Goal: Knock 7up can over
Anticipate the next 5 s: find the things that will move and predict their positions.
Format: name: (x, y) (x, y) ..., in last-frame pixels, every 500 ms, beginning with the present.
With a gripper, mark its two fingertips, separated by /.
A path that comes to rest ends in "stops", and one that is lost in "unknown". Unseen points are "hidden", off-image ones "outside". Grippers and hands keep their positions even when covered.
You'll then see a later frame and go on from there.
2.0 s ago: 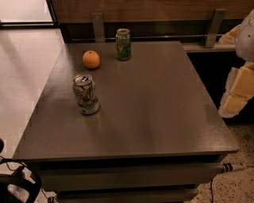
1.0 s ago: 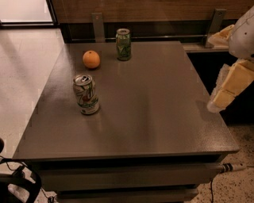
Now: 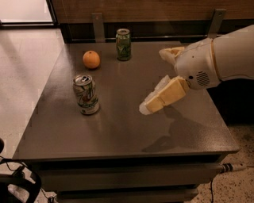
white and green 7up can: (86, 95) (86, 95) (86, 95) (86, 95) (86, 95) (86, 95) (86, 95) (88, 91) stops
robot gripper: (142, 110)/(160, 52) (118, 106)/(145, 54) (112, 107)/(140, 57) (98, 111)/(127, 65) (87, 111)/(117, 68) (79, 108)/(110, 69) (76, 107)/(104, 71) (78, 96)/(93, 76) (78, 95)/(91, 77) stops

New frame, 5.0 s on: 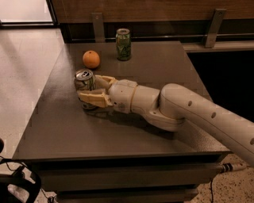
white and green 7up can: (87, 90) (94, 88) (104, 88) (114, 86) (119, 82) (118, 82) (112, 86) (104, 95) (98, 98) (94, 101) (94, 100)
robot gripper: (78, 94)/(91, 77) (86, 92)/(99, 76) (96, 91)/(108, 75) (105, 90)/(117, 74) (110, 88)/(121, 71) (108, 88)/(119, 72) (102, 93)/(113, 76) (95, 102)/(105, 84) (89, 107)/(99, 89) (85, 112)/(95, 91) (84, 116)/(96, 86)

